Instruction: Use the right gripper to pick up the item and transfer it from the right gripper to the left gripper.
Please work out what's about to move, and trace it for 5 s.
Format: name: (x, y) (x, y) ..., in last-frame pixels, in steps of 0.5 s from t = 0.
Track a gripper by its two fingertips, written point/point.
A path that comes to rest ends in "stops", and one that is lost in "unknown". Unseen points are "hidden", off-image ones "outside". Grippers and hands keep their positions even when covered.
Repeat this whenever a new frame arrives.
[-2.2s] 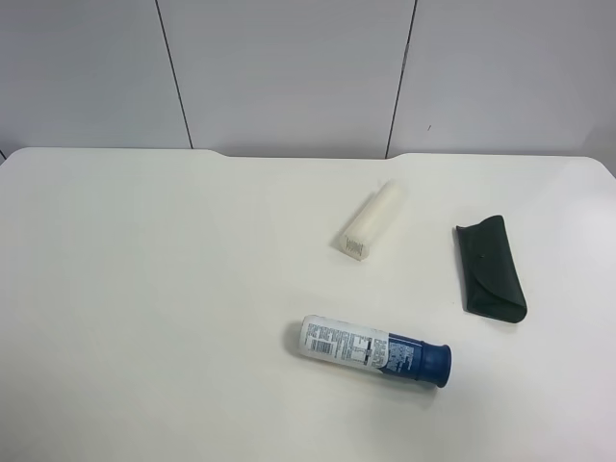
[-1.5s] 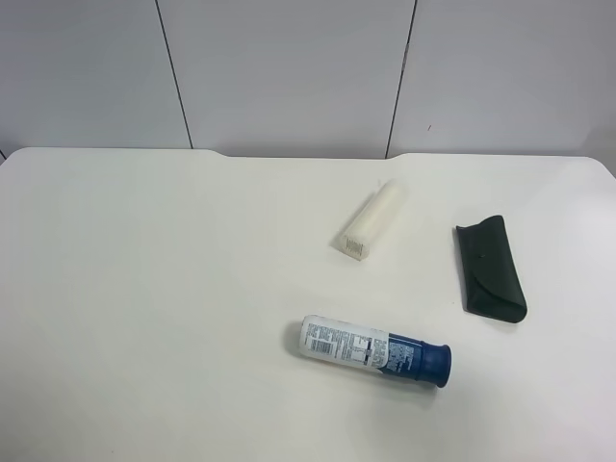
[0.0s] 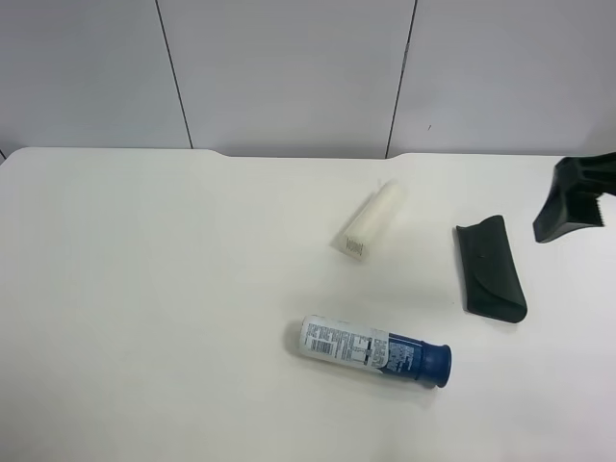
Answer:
black leather glasses case: (491, 269) (491, 269) (491, 269) (490, 269) (486, 268) (491, 262) (504, 245) (460, 214) (387, 220) (307, 263) (271, 296)
right gripper: (538, 240)/(614, 244) (472, 267)/(564, 272) (447, 287)/(530, 292) (443, 303)/(524, 306) (446, 303)/(516, 303) (464, 300)/(520, 295) (480, 288)/(541, 280) (457, 271)/(494, 252) (411, 290)/(434, 262) (361, 343)/(380, 309) (341, 377)/(356, 337)

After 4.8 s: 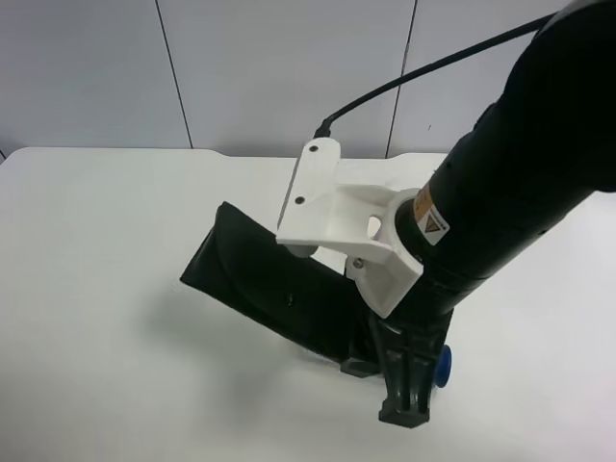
black leather glasses case: (277, 287) (263, 306) (244, 310) (209, 322) (186, 317) (180, 316) (184, 319) stops
left gripper: outside (82, 342)/(35, 366) (137, 302)/(93, 332) (159, 271)/(113, 316) (156, 263)/(112, 314) (152, 268)/(116, 309) (148, 282)/(122, 300) stops
right gripper: (345, 369)/(360, 331) (337, 386)/(351, 344) (317, 393)/(330, 349) (288, 410)/(302, 360) (267, 406)/(279, 346) (250, 417)/(262, 327) (238, 439)/(249, 305) (309, 429)/(315, 279) (534, 445)/(506, 249) outside outside

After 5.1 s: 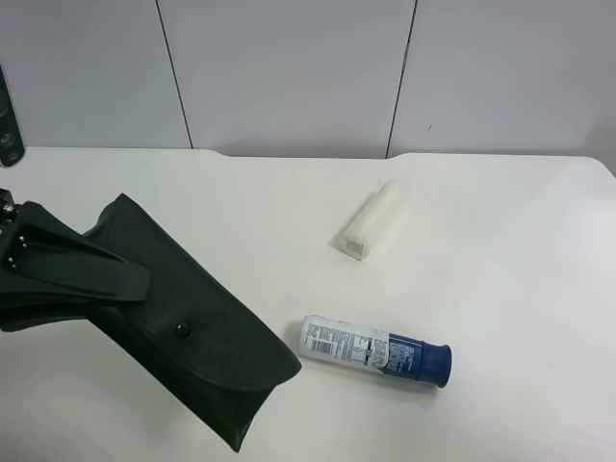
black leather glasses case: (187, 320) (187, 316) (187, 295) (179, 251) (212, 180) (189, 185) (179, 229) (174, 241) (189, 260) stops
left gripper: (148, 285)/(123, 298) (149, 280)/(125, 294) (153, 265)/(131, 279) (154, 228)/(136, 244) (189, 153)/(174, 169) (177, 164)/(164, 178) (183, 177)/(146, 212) (174, 166)/(133, 198) (141, 94)/(86, 115) (54, 74)/(3, 95) outside

